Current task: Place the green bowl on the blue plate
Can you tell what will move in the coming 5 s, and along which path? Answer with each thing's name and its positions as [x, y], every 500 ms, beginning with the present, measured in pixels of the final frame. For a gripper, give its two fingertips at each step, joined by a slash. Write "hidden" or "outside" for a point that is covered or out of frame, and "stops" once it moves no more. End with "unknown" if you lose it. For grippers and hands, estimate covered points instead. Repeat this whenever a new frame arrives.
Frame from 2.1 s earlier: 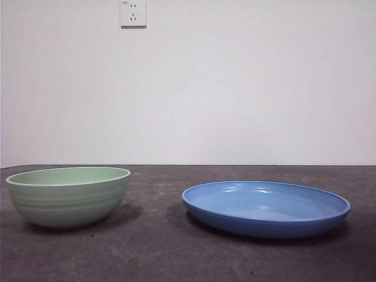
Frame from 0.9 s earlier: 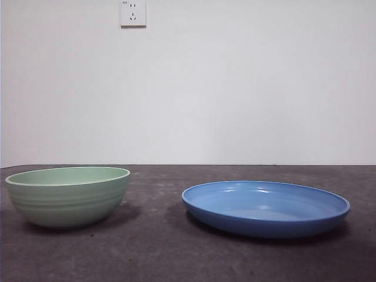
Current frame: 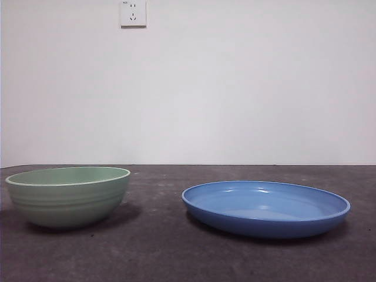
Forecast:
green bowl: [68, 197] [68, 197] [68, 197] [68, 197] [68, 197] [68, 197] [68, 197] [67, 196] [65, 190] [122, 147] [209, 130]
left gripper: outside outside outside [46, 20]/[52, 14] [11, 63]/[61, 28] [0, 134]/[47, 119] [2, 196]/[44, 183] [7, 203]/[28, 198] [15, 189]/[26, 188] [77, 138]/[84, 137] [165, 127]/[172, 125]

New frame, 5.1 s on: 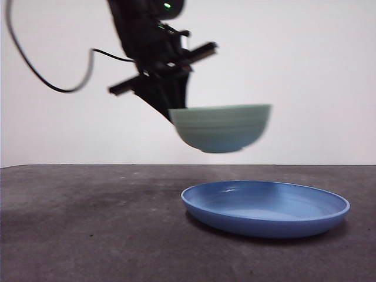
green bowl: [220, 127] [254, 162] [260, 182] [264, 189] stops
left gripper: [176, 126]/[183, 123] [205, 159]/[210, 157] [211, 179]/[217, 177] [211, 175]/[225, 171] [201, 132]/[244, 120] outside outside outside outside outside outside
right gripper: outside outside outside outside outside outside outside outside outside [328, 48]/[375, 68] [332, 123]/[371, 147]

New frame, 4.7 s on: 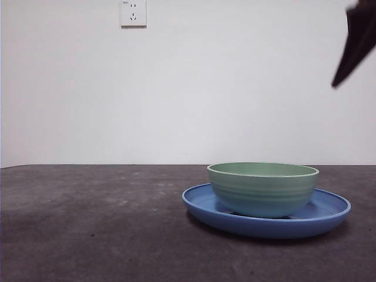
green bowl: [263, 189] [263, 189] [263, 189] [268, 189] [223, 147] [163, 181] [160, 189] stops
blue plate: [266, 209] [266, 209] [266, 209] [271, 210] [223, 164] [161, 202] [159, 209] stops
right gripper: [334, 87]/[375, 109] [331, 154]/[367, 180] [317, 194]/[346, 212] [325, 209]/[332, 213] [278, 164]/[284, 167] [225, 196]/[232, 198] [216, 188]/[238, 201] [260, 80]/[289, 99] [324, 11]/[346, 20] outside outside

